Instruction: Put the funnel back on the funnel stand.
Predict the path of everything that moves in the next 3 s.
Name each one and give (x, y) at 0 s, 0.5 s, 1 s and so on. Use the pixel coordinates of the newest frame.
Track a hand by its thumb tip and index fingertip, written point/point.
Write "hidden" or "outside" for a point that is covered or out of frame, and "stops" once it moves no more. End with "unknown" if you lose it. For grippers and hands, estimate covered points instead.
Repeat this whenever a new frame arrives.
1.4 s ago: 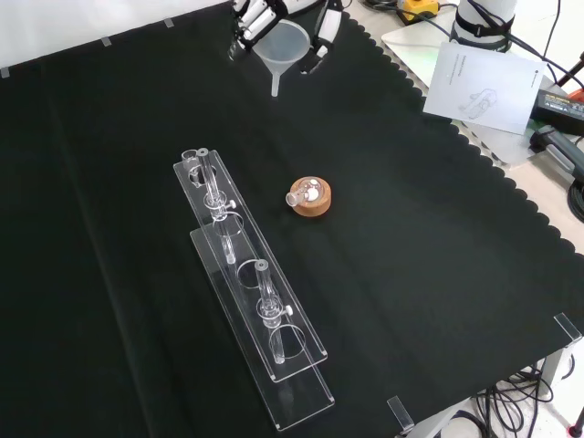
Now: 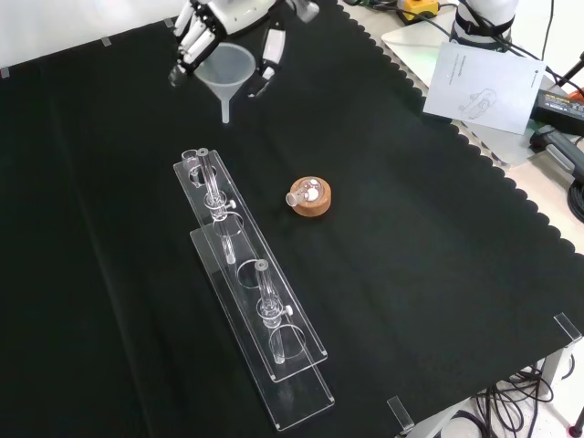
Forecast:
translucent plastic funnel: (224, 73) (194, 100) (184, 130) (189, 143) (193, 161) stops
white and black robot hand: (251, 95)/(173, 83) (222, 121)/(141, 112) (214, 149)/(134, 143) (218, 160)/(143, 159) (225, 169)/(147, 171) (245, 155)/(150, 152) (266, 124)/(166, 111)

